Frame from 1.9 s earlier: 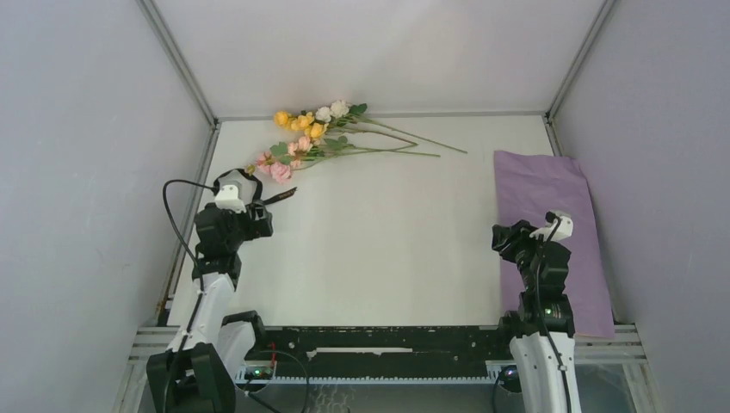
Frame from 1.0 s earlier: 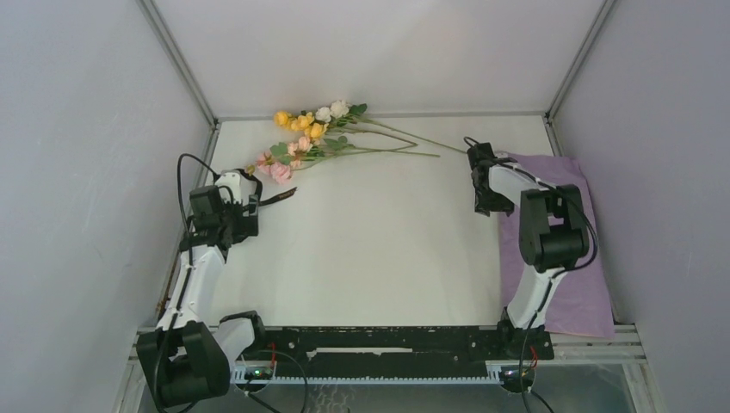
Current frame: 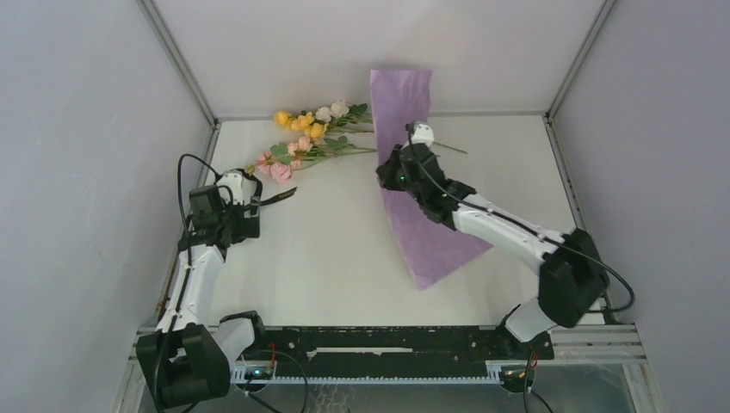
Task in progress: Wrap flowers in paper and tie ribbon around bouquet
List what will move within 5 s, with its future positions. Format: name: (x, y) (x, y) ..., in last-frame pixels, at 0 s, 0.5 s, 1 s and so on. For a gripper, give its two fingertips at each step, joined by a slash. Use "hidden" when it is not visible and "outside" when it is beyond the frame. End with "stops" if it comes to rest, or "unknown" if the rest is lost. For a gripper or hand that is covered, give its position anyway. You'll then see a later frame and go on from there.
purple and pink wrapping paper: (420, 192) (398, 219) (384, 236) (383, 235) (381, 233) (385, 233) (393, 233) (387, 225) (367, 211) (371, 209) (378, 205)
robot's left gripper: (222, 223)/(255, 224) (225, 211)/(257, 218) (318, 234)/(328, 266) (331, 250)/(335, 281) (333, 249)/(337, 279) (330, 247)/(334, 279) (331, 227)/(340, 264) (336, 225)/(336, 225) (297, 192)/(297, 192) (301, 200)/(301, 200) (299, 199)/(299, 199)
robot's right gripper: (381, 171)/(381, 171) (333, 184)/(347, 184) (432, 259)/(446, 263) (425, 272)/(432, 274) (418, 267)/(422, 268) (405, 268)/(405, 268) (379, 208)/(379, 208) (373, 201)/(373, 201) (465, 196)/(479, 207) (452, 204)/(462, 216) (438, 204)/(438, 204)

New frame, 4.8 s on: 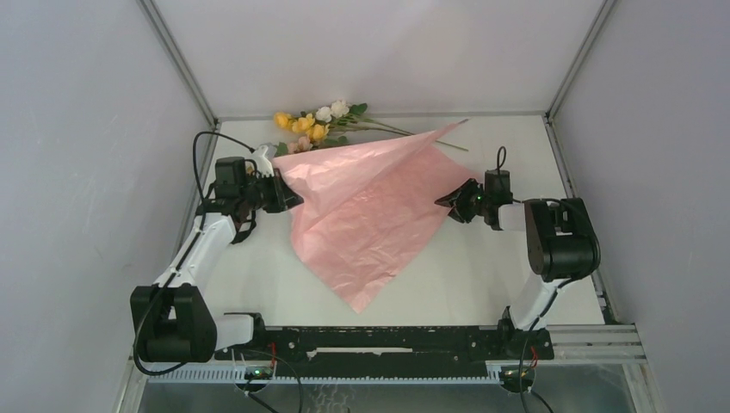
purple and pink wrapping paper: (370, 209) (399, 197) (411, 201) (411, 218) (412, 235) (412, 242) stops
pink flower stem: (314, 161) (314, 161) (314, 161) (314, 161) (314, 161) (314, 161) (312, 158) (268, 128) (276, 155) (284, 170) (311, 175)
robot's left gripper: (302, 200)/(302, 200) (298, 201)/(298, 201) (316, 214)/(316, 214) (318, 235)/(323, 233) (279, 197)/(304, 198) (272, 165)/(290, 184) (283, 162)/(283, 162) (248, 122)/(248, 122) (254, 142)/(254, 142) (256, 152)/(256, 152) (260, 154)/(260, 154)
robot's right gripper: (437, 202)/(440, 208) (488, 199)/(488, 199) (518, 231)/(519, 233) (540, 217)/(549, 230) (504, 187)/(513, 194) (447, 177)/(459, 178) (449, 184)/(460, 185) (438, 186)/(449, 183) (376, 178)/(389, 161) (319, 191)/(329, 175) (312, 203)/(313, 199)

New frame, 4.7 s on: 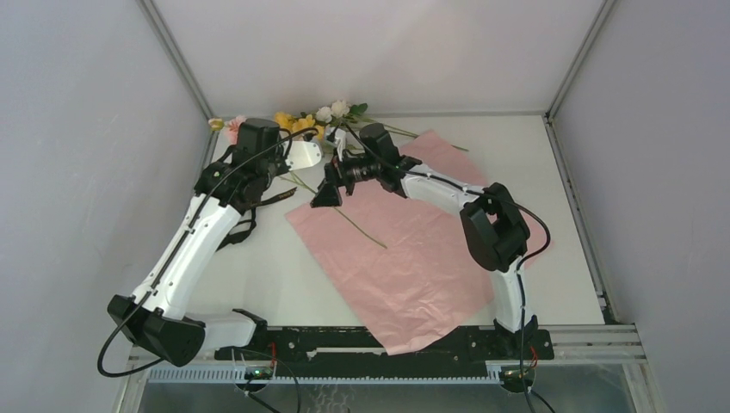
purple and pink wrapping paper: (412, 242) (412, 242) (412, 242) (412, 243) (412, 243) (411, 244) (412, 244) (425, 246) stops
pink flower stem: (284, 171) (336, 179) (388, 186) (411, 201) (411, 201) (411, 201) (412, 201) (424, 203) stops
peach flower stem: (341, 149) (341, 149) (341, 149) (341, 149) (336, 149) (303, 142) (258, 130) (288, 144) (287, 137) (305, 102) (358, 109)
robot's left gripper: (257, 153)/(257, 153) (253, 139)/(267, 168) (251, 126)/(282, 148) (281, 137)/(299, 160) (287, 144)/(294, 157) (251, 133)/(251, 133) (220, 118)/(220, 118) (249, 137)/(249, 137) (245, 128)/(245, 128) (231, 102)/(251, 135) (176, 90)/(225, 115)
robot's right gripper: (312, 203)/(319, 189) (320, 198)/(320, 198) (396, 175)/(396, 175) (407, 196)/(422, 199) (414, 198)/(429, 201) (409, 188)/(424, 187) (361, 181)/(377, 162) (320, 188)/(337, 167) (306, 165)/(321, 147) (300, 158)/(300, 158) (354, 71)/(354, 71)

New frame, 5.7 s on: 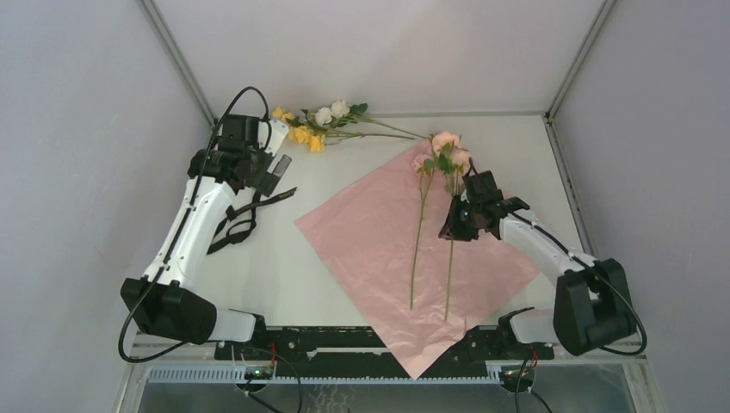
peach flower stem: (452, 208) (447, 226) stops
yellow flower stem: (327, 133) (327, 133) (327, 133) (326, 130) (323, 125) (323, 143) (327, 179) (334, 209) (355, 187) (376, 159) (392, 170)
robot's left gripper: (235, 165)/(266, 184) (238, 169)/(270, 185) (263, 129)/(287, 150) (312, 124)/(319, 149) (314, 133)/(314, 133) (276, 129)/(276, 129) (268, 159)/(268, 159) (299, 190)/(299, 190) (311, 198)/(311, 198) (259, 164)/(284, 186) (243, 181)/(271, 199)
robot's right gripper: (442, 235)/(446, 236) (445, 161)/(460, 163) (392, 127)/(401, 127) (401, 136)/(410, 138) (395, 138)/(405, 138) (384, 148)/(394, 146) (341, 188)/(350, 186) (324, 237)/(338, 241) (334, 231)/(334, 232) (376, 195)/(376, 195) (420, 219)/(420, 219)

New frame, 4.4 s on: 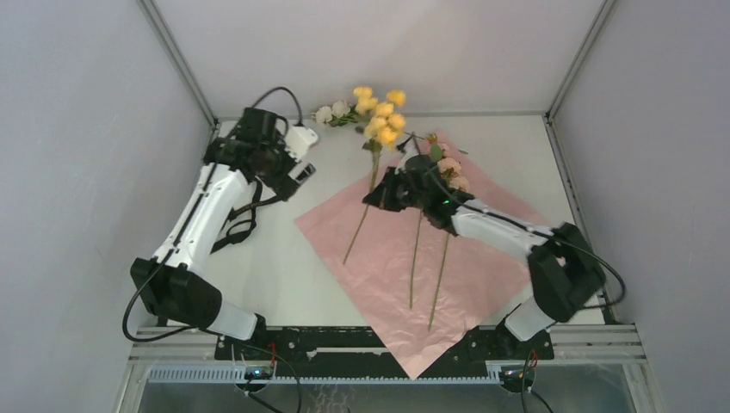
yellow flower stem: (374, 157) (390, 168) (407, 179) (423, 190) stops
white flower stem: (374, 124) (374, 124) (374, 124) (374, 124) (374, 124) (374, 124) (372, 122) (336, 135) (297, 148) (298, 171) (341, 169)
robot's left gripper: (272, 167)/(294, 191) (243, 181)/(271, 199) (246, 180)/(274, 198) (262, 147)/(288, 162) (317, 96)/(324, 122) (324, 100)/(322, 123) (319, 101)/(319, 101) (249, 71)/(249, 71) (230, 102)/(230, 102) (240, 128)/(240, 128) (226, 106)/(251, 137)
robot's right gripper: (366, 201)/(366, 201) (418, 217)/(418, 217) (421, 204)/(436, 203) (424, 112)/(437, 113) (423, 118)/(433, 122) (421, 130)/(431, 134) (420, 130)/(431, 132) (380, 134)/(391, 130) (325, 173)/(341, 158) (304, 192)/(319, 176) (312, 195)/(312, 195)

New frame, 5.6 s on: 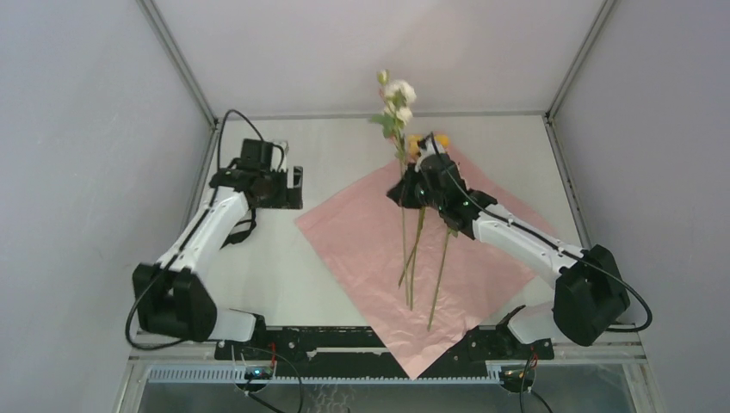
purple and pink wrapping paper: (424, 248) (424, 248) (424, 248) (421, 242) (411, 235) (387, 227) (370, 223) (366, 220) (367, 223) stops
pink flower stem: (424, 203) (424, 203) (424, 203) (416, 200) (402, 195) (376, 188) (360, 185) (356, 184) (356, 184) (361, 186) (364, 187)
peach flower stem: (447, 226) (447, 226) (447, 226) (439, 224) (424, 220) (399, 212) (382, 209) (376, 208) stops
yellow flower stem: (423, 191) (423, 191) (423, 191) (415, 186) (401, 180) (375, 174) (360, 171) stops
white flower stem: (401, 163) (438, 197) (465, 223) (455, 217) (439, 209) (413, 200) (397, 198) (393, 199) (391, 198) (385, 196) (381, 194)
robot's left gripper: (270, 203)/(300, 204) (290, 247)/(316, 237) (308, 239)/(331, 227) (322, 237)/(339, 226) (333, 235)/(333, 235) (302, 231)/(302, 231) (271, 206)/(279, 203) (246, 210)/(278, 205) (278, 191)/(296, 197) (322, 219)/(331, 227) (347, 226)/(355, 235)
robot's right gripper: (392, 192)/(392, 192) (424, 211)/(438, 214) (493, 199)/(509, 210) (514, 223)/(527, 235) (467, 199)/(478, 206) (454, 181)/(468, 185) (420, 208)/(429, 209) (411, 210)/(419, 211) (404, 202)/(411, 203) (393, 193)/(400, 194) (387, 188)/(394, 189)

